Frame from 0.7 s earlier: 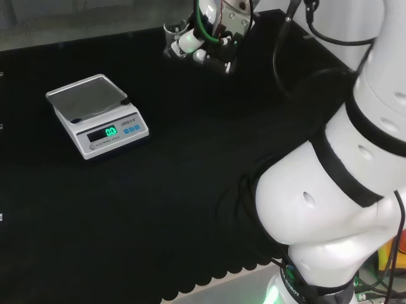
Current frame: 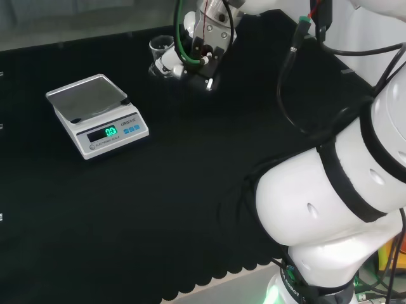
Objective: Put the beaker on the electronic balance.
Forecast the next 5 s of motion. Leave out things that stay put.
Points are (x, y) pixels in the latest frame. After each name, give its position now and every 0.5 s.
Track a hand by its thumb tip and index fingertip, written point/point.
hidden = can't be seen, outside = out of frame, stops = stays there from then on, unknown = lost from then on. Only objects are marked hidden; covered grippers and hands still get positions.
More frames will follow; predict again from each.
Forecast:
clear glass beaker: (164, 57) (166, 55) (160, 52) (133, 49) (96, 59) (92, 73) (89, 81) (87, 89) (86, 91) stops
white robot hand: (153, 71)/(161, 62) (156, 68)/(164, 59) (149, 63)/(157, 54) (123, 58)/(132, 51) (84, 69)/(94, 63) (80, 83)/(89, 77) (78, 89)/(88, 83) (76, 95)/(87, 89) (76, 98)/(86, 92) (75, 99)/(86, 93) (69, 92)/(85, 90)

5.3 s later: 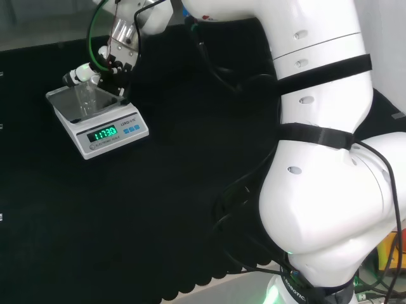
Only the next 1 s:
white robot hand: (66, 81)/(87, 81) (71, 65)/(93, 66) (101, 24)/(128, 33)

